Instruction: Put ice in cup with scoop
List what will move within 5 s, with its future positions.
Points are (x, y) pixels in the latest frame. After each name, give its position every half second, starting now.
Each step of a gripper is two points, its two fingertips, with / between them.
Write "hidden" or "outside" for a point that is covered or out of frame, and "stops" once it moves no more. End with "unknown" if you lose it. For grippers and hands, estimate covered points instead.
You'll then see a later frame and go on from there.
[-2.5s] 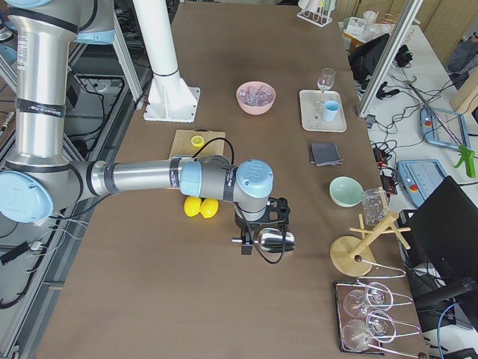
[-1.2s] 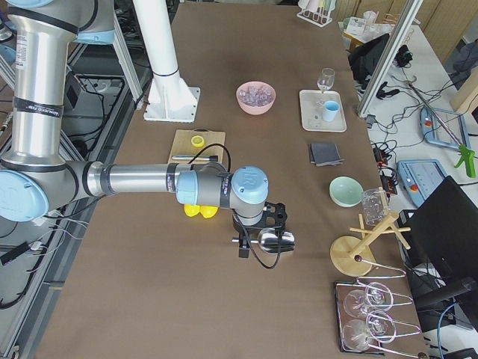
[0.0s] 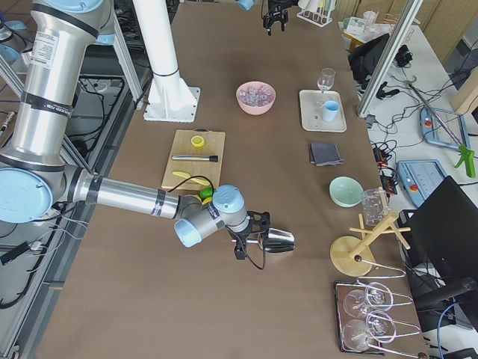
metal ice scoop: (272, 241) (272, 241) (272, 241) (272, 238) (272, 230) (272, 223) (274, 213) (278, 203) (283, 191) (290, 178) (278, 144)
robot's left gripper: (283, 32)/(271, 36) (272, 52)/(258, 53) (264, 68)/(249, 68) (259, 78)/(244, 78) (257, 83)/(242, 83) (257, 88)/(242, 88) (264, 89)/(248, 89) (263, 91)/(248, 90) (261, 92)/(246, 91) stops
robot's right gripper: (247, 232)/(245, 255) (246, 230)/(245, 251) (244, 231)/(244, 250) (242, 239)/(243, 245) (243, 238)/(243, 243) (243, 227)/(244, 232) (246, 217)/(247, 222) (250, 210)/(252, 215) (251, 199)/(253, 204) (263, 185)/(265, 190) (260, 155)/(263, 158)

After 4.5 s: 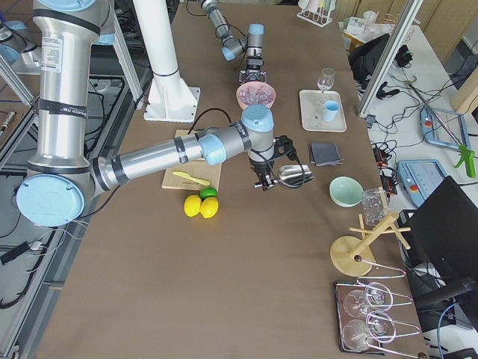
metal ice scoop: (291, 177) (277, 141) (264, 115) (257, 105) (255, 100) stops
robot's right gripper: (263, 184)/(266, 188) (259, 152)/(263, 155) (249, 121)/(253, 123) (243, 114)/(246, 115) (244, 102)/(249, 104) (245, 99)/(250, 100) (249, 94)/(254, 94) (251, 92)/(255, 93) (247, 95)/(251, 95) (245, 97)/(250, 98) (247, 99)/(252, 100)

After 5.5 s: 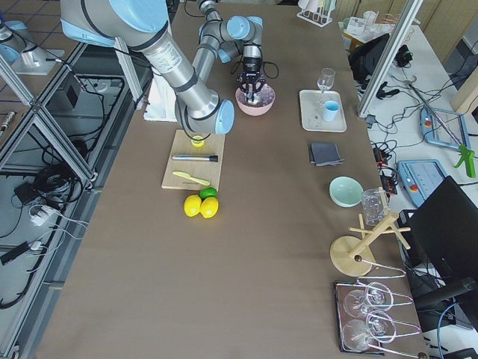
metal ice scoop: (254, 99) (255, 102) (256, 104) (257, 102) (258, 100) (259, 97) (259, 94) (259, 91) (266, 93) (286, 102) (306, 108)
robot's right gripper: (248, 102)/(252, 102) (247, 108)/(252, 108) (246, 113)/(250, 114) (248, 109)/(251, 110) (249, 111)/(253, 112) (250, 113)/(254, 114) (249, 112)/(253, 112) (247, 109)/(251, 110) (249, 108)/(252, 109) (267, 119)/(271, 121) (292, 121)/(295, 123)

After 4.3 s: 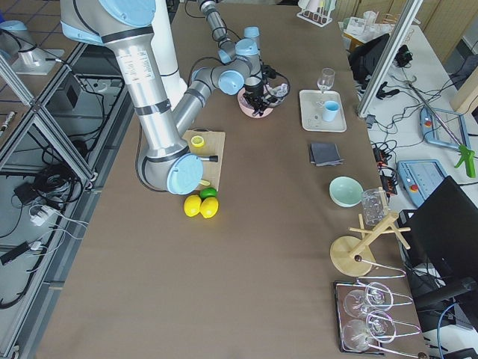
metal ice scoop: (274, 96) (300, 108) (313, 107) (326, 104) (325, 105) (325, 104) (326, 102) (326, 103) (325, 104) (321, 110) (316, 116)
robot's left gripper: (264, 94)/(249, 96) (265, 92)/(250, 94) (262, 81)/(247, 82) (266, 68)/(251, 69) (277, 50)/(263, 53) (283, 34)/(274, 40) (282, 27)/(274, 33) (286, 1)/(282, 7) outside stops
robot's right gripper: (258, 114)/(261, 115) (281, 122)/(284, 124) (305, 118)/(308, 120) (312, 114)/(315, 116) (307, 112)/(311, 114) (309, 107)/(313, 109) stops

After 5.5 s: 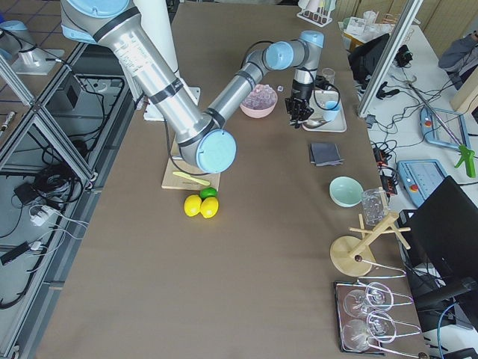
metal ice scoop: (311, 123) (297, 157) (282, 191) (276, 209) (271, 224) (271, 230) (270, 233) (270, 232) (269, 229) stops
robot's right gripper: (293, 126)/(296, 128) (270, 159)/(271, 163) (253, 190)/(252, 194) (243, 212)/(242, 216) (241, 222)/(241, 226) (241, 228)/(240, 233) (241, 231)/(240, 236) (241, 229)/(241, 234) (241, 222)/(241, 228) (241, 218)/(241, 230) (243, 214)/(242, 236)

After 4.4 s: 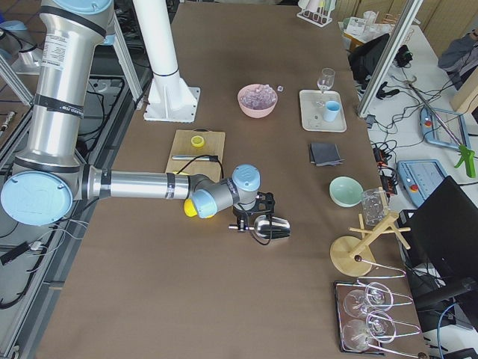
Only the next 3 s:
robot's right gripper: (241, 218)/(241, 230) (243, 214)/(242, 234) (239, 223)/(239, 247) (235, 230)/(233, 255) stops

